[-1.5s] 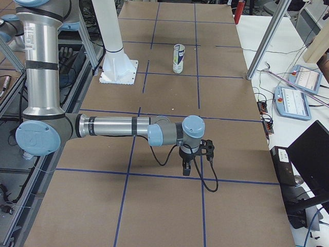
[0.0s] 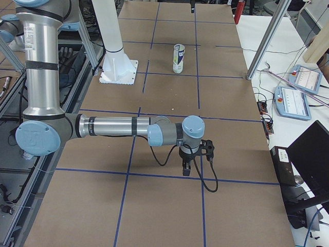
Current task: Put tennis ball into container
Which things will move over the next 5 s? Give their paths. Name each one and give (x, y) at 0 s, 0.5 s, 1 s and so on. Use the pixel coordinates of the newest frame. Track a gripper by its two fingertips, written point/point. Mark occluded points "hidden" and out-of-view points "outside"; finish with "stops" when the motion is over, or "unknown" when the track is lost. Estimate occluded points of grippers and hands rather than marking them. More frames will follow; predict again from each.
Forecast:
yellow tennis ball: hidden hidden hidden hidden hidden hidden hidden (184, 39) (182, 36) (181, 32) (180, 31)
left gripper: (193, 13)/(193, 11) (189, 24)/(189, 22) (185, 36)/(185, 33) (181, 47)/(181, 44) (181, 48)/(181, 46) (182, 50)/(182, 48) (182, 46)/(182, 44) (183, 42)/(183, 40) (182, 38)/(183, 36) (181, 34)/(181, 32) (180, 33)/(180, 30)

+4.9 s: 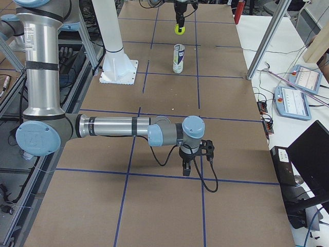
yellow tennis ball: (179, 29) (181, 36) (181, 42) (181, 45) (180, 48) stops
left gripper: (180, 31)/(180, 29) (181, 39)/(181, 36) (182, 43)/(182, 40) (183, 43)/(183, 40) (184, 37)/(184, 34) (185, 33)/(185, 30) outside outside outside outside outside

